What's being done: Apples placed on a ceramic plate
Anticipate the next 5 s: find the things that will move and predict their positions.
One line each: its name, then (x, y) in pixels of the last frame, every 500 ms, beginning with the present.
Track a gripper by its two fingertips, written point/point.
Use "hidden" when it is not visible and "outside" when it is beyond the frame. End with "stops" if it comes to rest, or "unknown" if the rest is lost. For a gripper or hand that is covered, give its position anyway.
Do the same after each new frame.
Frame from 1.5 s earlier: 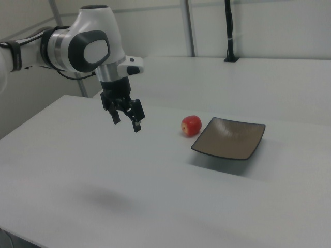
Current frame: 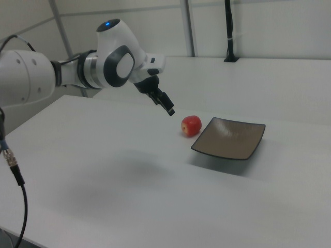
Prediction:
red apple: (191, 126) (191, 126) (191, 126) (191, 126) (191, 126) (192, 122) (202, 108) (213, 103) (218, 115) (223, 127) (228, 136)
gripper: (173, 113)/(160, 104) (190, 115)/(179, 105) (196, 120)/(185, 110) (195, 124)/(184, 114) (194, 127)/(184, 119) (194, 126)/(187, 120) (201, 108)/(193, 101) (219, 109)/(211, 101) (222, 124)/(211, 114) (222, 125)/(210, 115) (212, 140)/(200, 132)

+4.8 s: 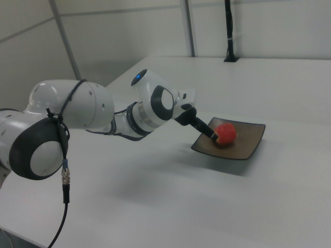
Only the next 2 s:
red apple: (226, 134) (230, 139) (230, 138) stops
gripper: (216, 138)/(204, 129) (203, 136)/(190, 129) (164, 128)/(146, 125) (141, 126)/(121, 120) (137, 128)/(117, 120)

